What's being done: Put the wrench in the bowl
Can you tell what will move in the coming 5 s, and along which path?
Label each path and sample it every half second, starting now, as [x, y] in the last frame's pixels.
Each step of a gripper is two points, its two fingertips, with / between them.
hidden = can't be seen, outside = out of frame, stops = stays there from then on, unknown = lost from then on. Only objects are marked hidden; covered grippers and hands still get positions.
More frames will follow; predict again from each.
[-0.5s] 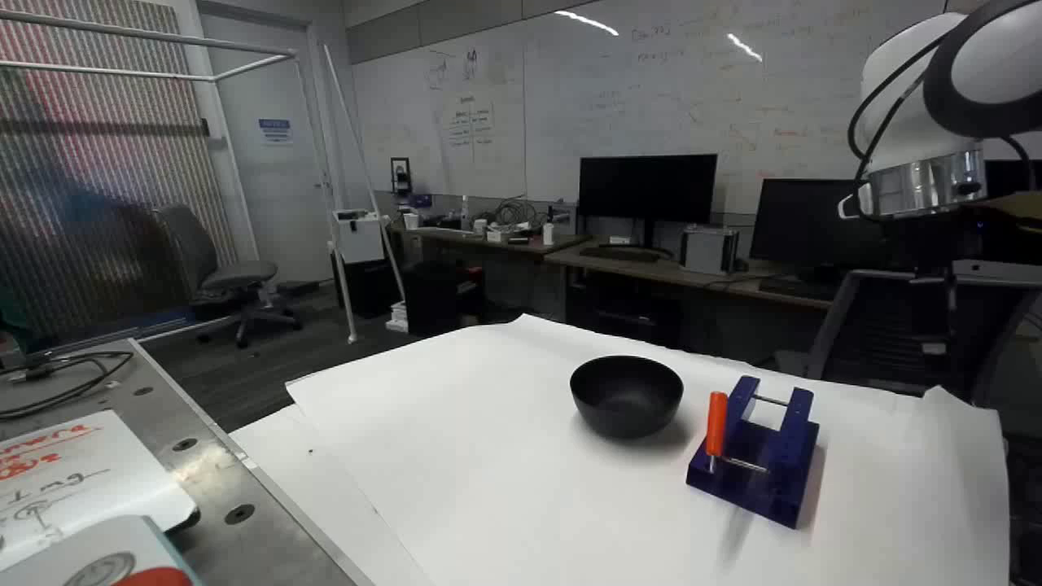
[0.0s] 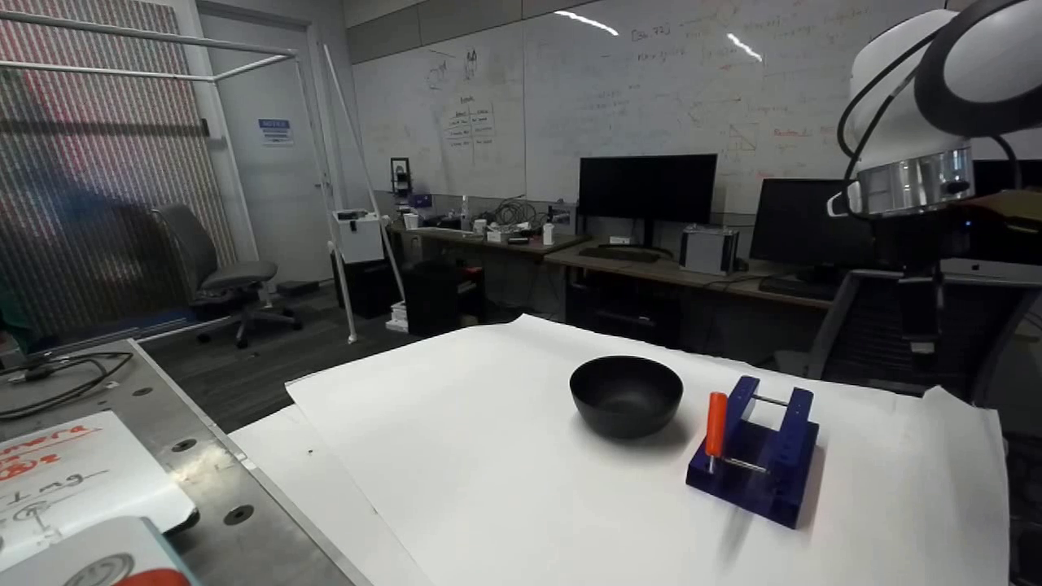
orange-handled hex wrench: [716, 430] [716, 430] [716, 430] [716, 430] [721, 434] [723, 415] [715, 365] [708, 315] [698, 329] [679, 373] [652, 404]
gripper: [931, 350]/[928, 375] [801, 362]/[782, 392] [729, 374]/[679, 392] [737, 386]/[672, 402] [749, 420]/[693, 430] [730, 435]/[713, 438] [728, 411]/[710, 417] [719, 314]/[700, 320] [701, 310]/[686, 316] [665, 374]/[653, 379] [646, 393]/[634, 399]

